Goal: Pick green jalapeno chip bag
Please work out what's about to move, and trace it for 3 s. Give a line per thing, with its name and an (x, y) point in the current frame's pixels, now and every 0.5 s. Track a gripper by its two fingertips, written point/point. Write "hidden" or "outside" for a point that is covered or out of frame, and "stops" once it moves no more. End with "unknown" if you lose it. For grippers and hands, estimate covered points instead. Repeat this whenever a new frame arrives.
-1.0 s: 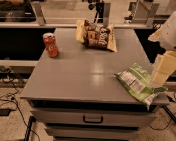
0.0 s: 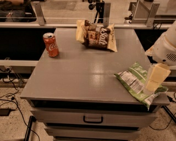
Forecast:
green jalapeno chip bag: (140, 84) (140, 84) (140, 85) (141, 85) (142, 85) (147, 74) (152, 60)
white robot gripper with yellow fingers: (147, 93)/(145, 53) (145, 99)/(144, 64) (143, 99)/(143, 73) (141, 97)/(143, 79) (141, 94)/(143, 83) (148, 82)/(150, 72) (155, 66)/(157, 58)

